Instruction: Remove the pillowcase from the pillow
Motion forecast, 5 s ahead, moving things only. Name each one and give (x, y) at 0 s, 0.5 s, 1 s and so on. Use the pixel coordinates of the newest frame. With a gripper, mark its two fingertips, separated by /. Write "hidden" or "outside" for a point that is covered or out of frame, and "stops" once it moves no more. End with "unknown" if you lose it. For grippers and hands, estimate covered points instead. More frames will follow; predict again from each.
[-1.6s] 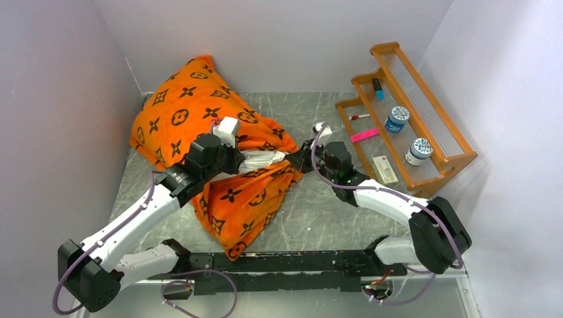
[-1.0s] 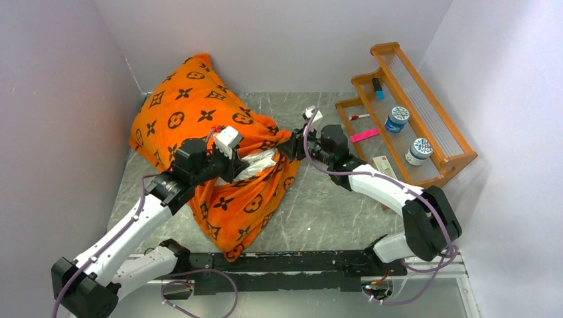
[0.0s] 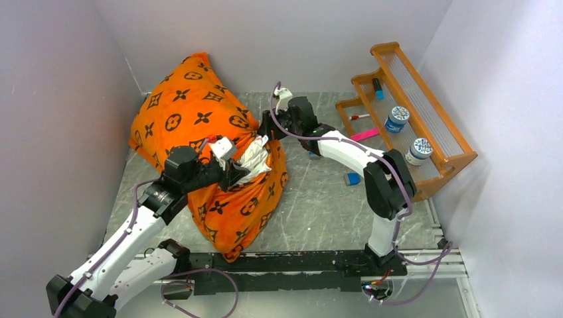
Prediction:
robot's left gripper: (250, 172)/(250, 172) (252, 166)/(252, 166) (261, 143)/(261, 143) (266, 141)/(266, 141) (263, 145)/(263, 145) (262, 146)/(263, 146) (262, 147)/(263, 147) (267, 128)/(267, 128) (269, 129)/(269, 129) (255, 129)/(264, 135) (251, 162)/(267, 171)
robot's right gripper: (258, 132)/(269, 127) (268, 136)/(284, 128) (290, 144)/(310, 131) (271, 178)/(281, 152) (258, 190)/(258, 165) (256, 186)/(255, 167) (260, 181)/(259, 180) (267, 181)/(267, 181) (270, 183)/(270, 182) stops

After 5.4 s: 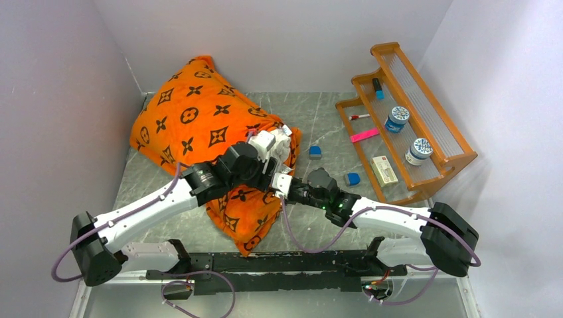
robot's left gripper: (255, 168)/(272, 178) (257, 165)/(276, 173) (267, 164)/(267, 164) (261, 154)/(261, 154) (254, 141)/(255, 141) (256, 146)/(256, 146) (260, 144)/(261, 144) (261, 144)/(261, 144) (261, 144)/(261, 144) (261, 146)/(262, 146) (261, 149)/(262, 149)
robot's right gripper: (268, 186)/(268, 186) (271, 188)/(271, 187) (272, 186)/(272, 186) (271, 184)/(271, 184) (270, 176)/(270, 176) (272, 175)/(273, 175) (266, 196)/(270, 181) (247, 186)/(250, 166) (240, 182)/(241, 164) (245, 183)/(245, 182) (253, 206)/(253, 205)

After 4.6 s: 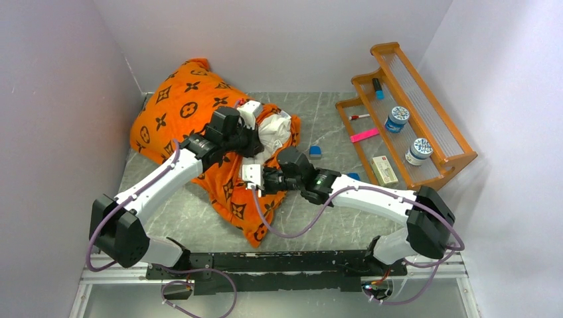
robot's left gripper: (262, 147)/(262, 147) (260, 149)/(261, 149) (256, 146)/(256, 146) (258, 145)/(259, 145) (259, 143)/(259, 143) (259, 143)/(259, 143) (259, 145)/(259, 145) (258, 150)/(258, 150) (257, 154)/(257, 155) (246, 161)/(259, 167) (244, 185)/(261, 189)
robot's right gripper: (247, 185)/(247, 185) (255, 208)/(255, 208) (255, 209)/(255, 209) (250, 205)/(249, 195) (253, 189)/(251, 174) (254, 181)/(253, 165) (257, 184)/(256, 180) (261, 200)/(261, 199) (260, 203)/(260, 201) stops

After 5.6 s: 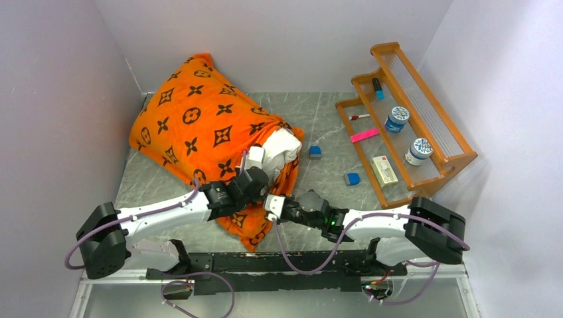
orange patterned pillowcase: (212, 146) (215, 143) (216, 135) (216, 137) (216, 137) (216, 137) (216, 137) (216, 138) stops
white pillow: (211, 134) (213, 130) (214, 122) (214, 124) stops
robot's left gripper: (255, 182)/(256, 182) (261, 167)/(261, 167) (269, 144)/(269, 144) (268, 152)/(268, 152) (268, 154)/(268, 154) (268, 154)/(268, 154) (268, 154)/(268, 154) (267, 156)/(267, 156) (263, 161)/(263, 161) (257, 163)/(257, 163) (258, 161)/(258, 161)
robot's right gripper: (261, 203)/(261, 202) (263, 207)/(263, 206) (270, 220)/(270, 219) (269, 201)/(273, 187) (266, 179)/(271, 162) (264, 176)/(267, 160) (263, 169)/(264, 161) (265, 174)/(265, 173) (265, 197)/(265, 197) (261, 209)/(261, 209) (256, 213)/(257, 207)

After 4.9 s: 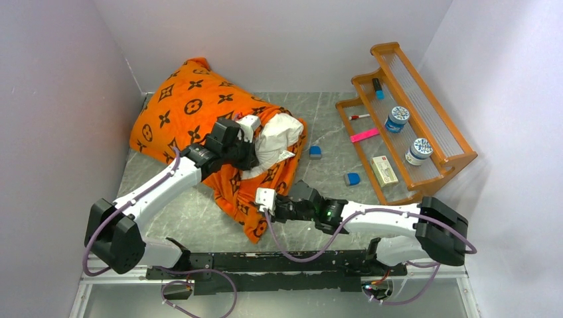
robot's right gripper: (257, 213)/(257, 208) (264, 187)/(267, 172) (263, 168)/(265, 152) (261, 175)/(261, 166) (263, 182)/(263, 182) (261, 212)/(261, 212) (271, 232)/(271, 231) (261, 186)/(264, 168) (257, 177)/(256, 159) (257, 178)/(256, 176) (259, 193)/(259, 193)

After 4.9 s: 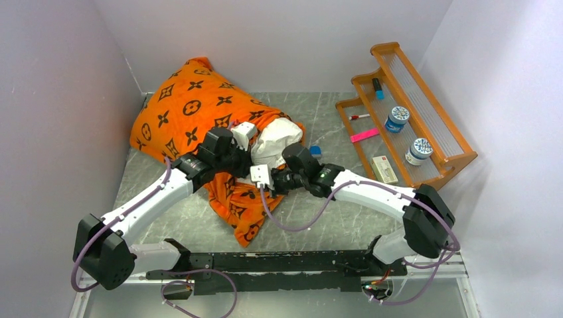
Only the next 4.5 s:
robot's left gripper: (254, 167)/(254, 167) (253, 172)/(253, 172) (244, 172)/(257, 177) (244, 184)/(260, 189) (254, 185)/(254, 185) (257, 177)/(257, 177) (266, 163)/(266, 163) (266, 154)/(267, 154) (264, 165)/(266, 166) (255, 172)/(272, 177)
robot's right gripper: (259, 191)/(259, 191) (257, 197)/(257, 197) (256, 200)/(256, 199) (256, 201)/(256, 201) (258, 202)/(258, 202) (259, 202)/(259, 201) (262, 196)/(262, 196) (265, 192)/(265, 191) (264, 196)/(264, 196) (260, 203)/(260, 203)

